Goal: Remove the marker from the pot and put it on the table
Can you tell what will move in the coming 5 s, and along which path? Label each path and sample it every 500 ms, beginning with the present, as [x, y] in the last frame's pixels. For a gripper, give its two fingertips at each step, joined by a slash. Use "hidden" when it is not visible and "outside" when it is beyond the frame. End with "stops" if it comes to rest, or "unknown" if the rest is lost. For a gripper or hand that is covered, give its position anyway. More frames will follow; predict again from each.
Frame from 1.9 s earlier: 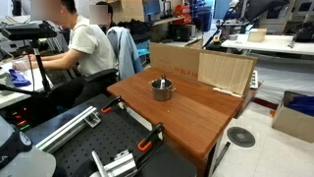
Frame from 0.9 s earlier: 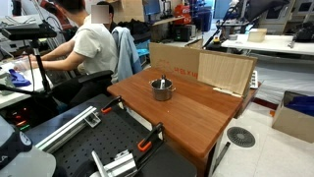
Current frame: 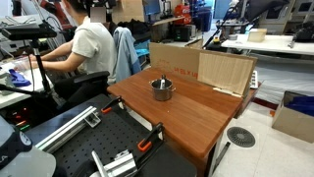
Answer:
gripper: [109, 22]/[93, 18] [123, 50]/[107, 44] [131, 62]/[112, 55] [146, 62]/[125, 60] [156, 64]/[135, 64] [162, 72]/[142, 72] [168, 76]/[149, 75] [172, 80]/[153, 80] [172, 81]/[154, 80] [173, 78]/[156, 78] [169, 78]/[161, 79]

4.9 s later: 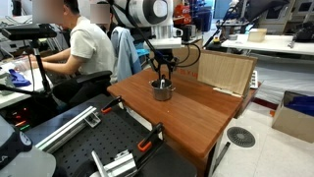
white marker with black cap: [162, 86] [164, 85] [166, 84] [175, 68] [183, 65] [179, 87] [179, 103] [186, 109] [192, 110] [196, 110] [197, 110]
gripper: [170, 78]/[161, 79] [166, 78]/[162, 79] [169, 77]/[165, 77] [179, 57]/[175, 58] [191, 53]/[186, 53] [185, 77]/[180, 76] [188, 94]/[183, 92] [194, 101]/[190, 99] [203, 102]/[198, 100] [205, 106]/[201, 104] [212, 106]/[198, 100]

